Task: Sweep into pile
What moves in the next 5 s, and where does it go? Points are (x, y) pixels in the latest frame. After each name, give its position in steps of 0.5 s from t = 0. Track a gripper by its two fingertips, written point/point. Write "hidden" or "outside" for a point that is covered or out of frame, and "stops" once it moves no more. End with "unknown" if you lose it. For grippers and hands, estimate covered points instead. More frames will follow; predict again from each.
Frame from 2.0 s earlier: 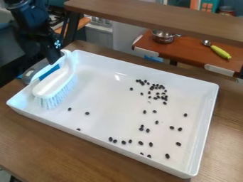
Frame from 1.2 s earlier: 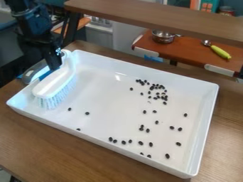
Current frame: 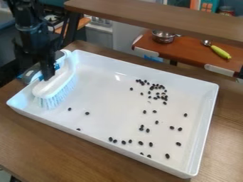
white scrub brush with grey handle: (53, 80) (50, 80) (50, 82) (57, 91) (73, 97) (96, 105) (119, 113) (145, 123) (174, 136) (154, 117) (135, 97)
black beans: (149, 110) (149, 110) (149, 110) (149, 110) (150, 110) (152, 111) (154, 112) (160, 115) (169, 118) stops
black robot gripper: (27, 71)/(48, 79) (35, 78)/(44, 83) (34, 82)/(43, 87) (39, 93)/(49, 98) (53, 103)/(68, 108) (79, 112)/(96, 117) (104, 122)/(123, 127) (132, 131)/(154, 136) (161, 140)/(186, 145) (140, 120)/(164, 124) (119, 99)/(141, 103)

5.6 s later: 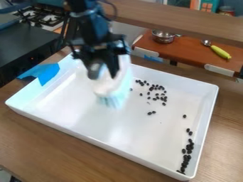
white scrub brush with grey handle: (111, 74) (97, 69) (92, 74) (106, 77) (119, 81) (139, 85) (150, 86) (160, 89) (167, 93) (174, 100) (181, 108)
black beans: (169, 118) (169, 118) (169, 118) (169, 118) (169, 118) (173, 119) (180, 119) (184, 120) (188, 122) (191, 124) (195, 127)
black robot gripper: (94, 74)/(114, 77) (81, 68)/(99, 71) (77, 71)/(94, 74) (92, 76)/(109, 79) (107, 81)/(125, 84) (126, 86)/(144, 89) (139, 86)/(156, 90) (147, 90)/(164, 94) (154, 95)/(172, 98) (161, 101)/(180, 105) (167, 108)/(188, 112)

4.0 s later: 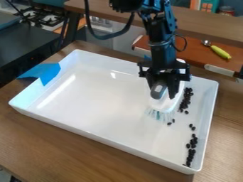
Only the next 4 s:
white scrub brush with grey handle: (167, 93) (174, 100) (181, 108) (145, 91) (109, 75) (83, 66) (66, 71) (57, 85) (57, 87)
black beans: (188, 122) (191, 124) (195, 127) stops
black robot gripper: (154, 95)/(172, 98) (161, 101)/(180, 105) (167, 108)/(188, 112) (129, 90)/(148, 94) (91, 73)/(108, 76) (64, 65)/(79, 68) (48, 68)/(64, 71) (38, 72)/(60, 73) (37, 60)/(64, 59)

